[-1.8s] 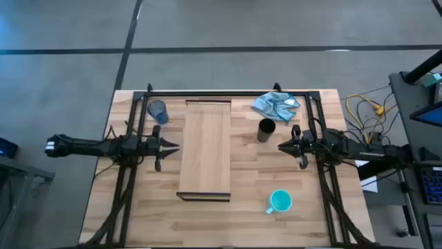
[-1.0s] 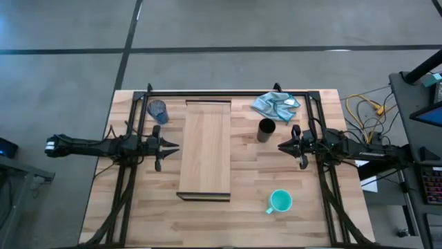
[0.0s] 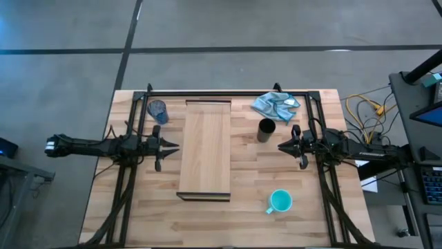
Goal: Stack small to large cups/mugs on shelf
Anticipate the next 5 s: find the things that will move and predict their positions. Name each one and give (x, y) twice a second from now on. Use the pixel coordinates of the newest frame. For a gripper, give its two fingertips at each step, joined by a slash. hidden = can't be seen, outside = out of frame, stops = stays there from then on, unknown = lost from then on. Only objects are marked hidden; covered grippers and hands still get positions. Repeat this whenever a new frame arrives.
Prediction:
robot's left gripper: (179, 148)/(180, 150) (179, 148)/(180, 150) (179, 147)/(180, 150) (178, 138)/(178, 140) (178, 122)/(178, 125) (178, 111)/(178, 115) (176, 109)/(177, 113) (176, 108)/(177, 112) (171, 106)/(171, 109) (166, 102)/(167, 106) (166, 103)/(167, 106)
robot's right gripper: (278, 148)/(277, 146) (278, 148)/(277, 146) (278, 148)/(277, 146) (284, 145)/(283, 143) (307, 130)/(306, 128) (299, 124)/(298, 122) (307, 114)/(306, 112) (305, 130)/(303, 129) (302, 145)/(300, 143) (297, 154)/(296, 152) (290, 163)/(290, 161)

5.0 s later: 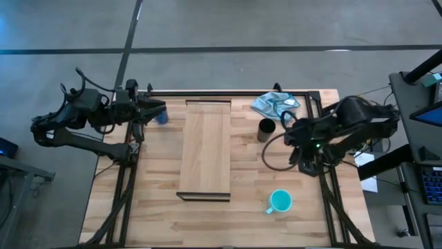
robot's right gripper: (290, 163)/(290, 161) (293, 176)/(293, 174) (294, 178)/(294, 176) (293, 176)/(293, 174) (284, 165)/(285, 162) (285, 165)/(285, 163) (279, 167)/(279, 164) (281, 173)/(280, 162) (287, 184)/(286, 173) (282, 189)/(282, 178) (280, 190)/(280, 179)

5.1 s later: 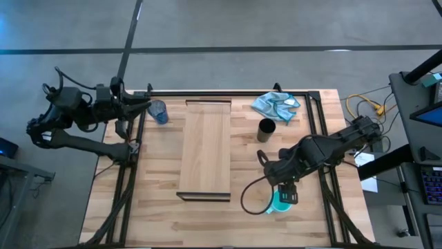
teal mug: (280, 201) (280, 201) (280, 201) (280, 201) (280, 201) (280, 201) (268, 186) (257, 171) (245, 156) (233, 141) (221, 126)
robot's left gripper: (164, 103)/(164, 106) (173, 107)/(174, 110) (173, 114)/(172, 117) (177, 117)/(177, 120) (173, 115)/(173, 118) (173, 115)/(173, 118) (173, 115)/(173, 118) (176, 116)/(176, 119) (184, 117)/(184, 120) (189, 119)/(189, 123) (196, 122)/(197, 125)
robot's right gripper: (280, 190)/(280, 179) (279, 187)/(281, 176) (282, 191)/(284, 181) (283, 191)/(285, 182) (283, 194)/(285, 185) (283, 194)/(284, 190) (278, 195)/(278, 195) (264, 166)/(264, 166) (254, 141)/(254, 141) (242, 120)/(242, 120) (234, 114)/(234, 114)

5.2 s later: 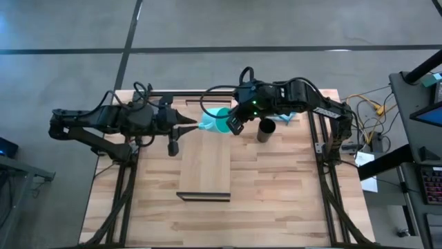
teal mug: (216, 120) (217, 119) (217, 120) (216, 120) (218, 120) (219, 129) (218, 143) (220, 160) (198, 151) (196, 152) (200, 156)
robot's left gripper: (198, 122)/(198, 126) (200, 124)/(200, 127) (201, 125)/(202, 129) (208, 123)/(210, 131) (208, 122)/(208, 125) (206, 131)/(206, 133) (204, 146)/(204, 148) (204, 166)/(204, 167) (198, 167)/(198, 168) (198, 169)/(198, 170) (206, 178)/(206, 178)
robot's right gripper: (229, 112)/(229, 112) (228, 111)/(229, 111) (228, 110)/(228, 110) (228, 111)/(228, 110) (230, 113)/(230, 113) (230, 122)/(230, 122) (231, 137)/(231, 137) (234, 152)/(234, 152) (234, 158)/(234, 158) (241, 154)/(241, 154) (244, 154)/(244, 154)

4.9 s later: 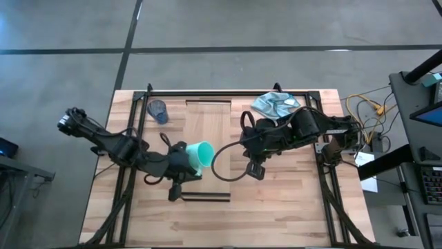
teal mug: (199, 156) (204, 157) (203, 160) (201, 164) (201, 166) (202, 168) (202, 169) (202, 168) (199, 166) stops
robot's left gripper: (203, 176)/(203, 177) (212, 178)/(212, 179) (206, 179)/(206, 179) (205, 185)/(205, 185) (209, 189)/(209, 189) (210, 189)/(210, 190) (210, 188)/(210, 191) (210, 188)/(209, 190) (202, 184)/(202, 187) stops

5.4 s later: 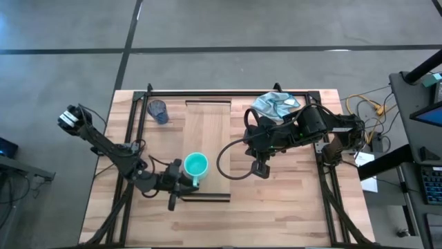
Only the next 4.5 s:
robot's left gripper: (199, 187)/(199, 189) (194, 187)/(194, 189) (184, 178)/(184, 180) (165, 144)/(165, 147) (151, 124)/(152, 127) (150, 119)/(152, 121) (156, 112)/(158, 114) (161, 108)/(164, 109) stops
robot's right gripper: (246, 152)/(246, 152) (246, 152)/(246, 152) (246, 152)/(246, 152) (244, 141)/(244, 141) (245, 128)/(245, 128) (248, 105)/(248, 105) (251, 94)/(251, 94) stops

